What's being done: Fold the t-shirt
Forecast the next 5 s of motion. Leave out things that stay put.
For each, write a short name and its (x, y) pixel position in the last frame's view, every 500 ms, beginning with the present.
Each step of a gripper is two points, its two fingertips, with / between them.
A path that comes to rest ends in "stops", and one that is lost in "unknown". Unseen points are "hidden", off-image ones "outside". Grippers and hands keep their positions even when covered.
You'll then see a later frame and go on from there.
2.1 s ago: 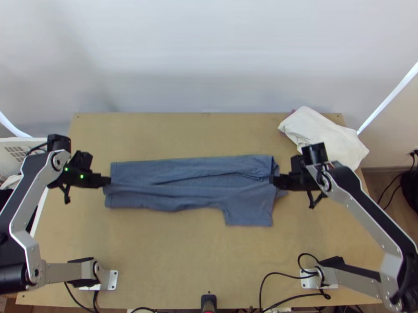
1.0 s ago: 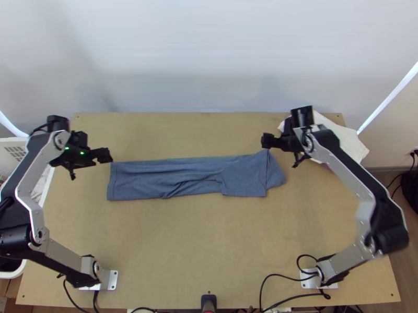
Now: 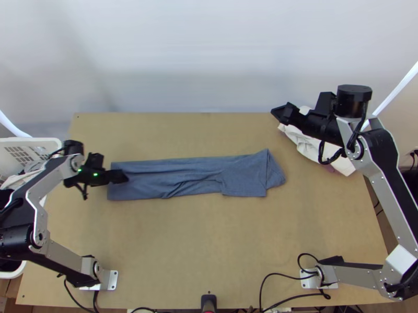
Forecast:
blue t-shirt: (198, 177) (184, 177) (166, 178) (191, 175) (195, 175) (200, 175) (202, 175) (202, 175) (202, 175) (233, 150) (264, 126)
robot's left gripper: (124, 180)/(124, 180) (112, 183)/(112, 183) (100, 170)/(100, 170) (161, 166)/(161, 166) (191, 158)/(191, 158) (225, 159)/(225, 159) (214, 131)/(214, 131) (169, 110)/(169, 110) (152, 112)/(152, 112) (148, 111)/(148, 111) (144, 110)/(144, 110)
robot's right gripper: (280, 112)/(280, 112) (281, 109)/(281, 109) (279, 114)/(279, 114) (277, 121)/(277, 121) (276, 127)/(276, 127) (276, 137)/(276, 137) (256, 156)/(256, 156) (235, 160)/(235, 160) (233, 164)/(233, 164) (219, 167)/(219, 167) (253, 133)/(253, 133)

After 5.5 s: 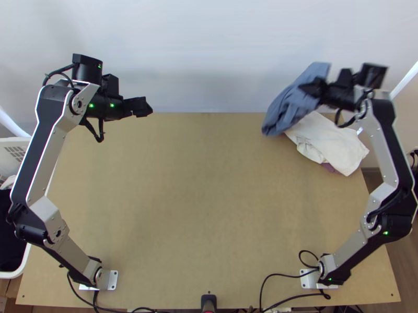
blue t-shirt: (295, 101) (308, 107) (322, 112) (325, 129) (326, 133) stops
robot's left gripper: (144, 111)/(144, 111) (144, 111)/(144, 111) (144, 111)/(144, 111) (141, 111)/(141, 111) (136, 108)/(136, 108) (121, 104)/(121, 104) (95, 93)/(95, 93) (34, 84)/(34, 84) outside (39, 173)/(39, 173) (64, 184)/(64, 184)
robot's right gripper: (299, 84)/(299, 84) (329, 77)/(329, 77) (337, 102)/(337, 102) (350, 129)/(350, 129) (389, 118)/(389, 118) (362, 116)/(362, 116) (376, 116)/(376, 116) outside outside (374, 156)/(374, 156) (342, 180)/(342, 180)

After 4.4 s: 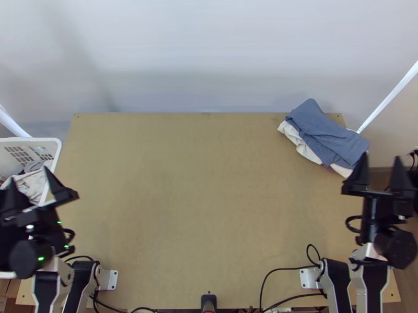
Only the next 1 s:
robot's left gripper: (29, 166)/(29, 166) (59, 183)/(59, 183) (78, 188)/(78, 188)
robot's right gripper: (385, 151)/(385, 151) (345, 177)/(345, 177) (334, 188)/(334, 188)

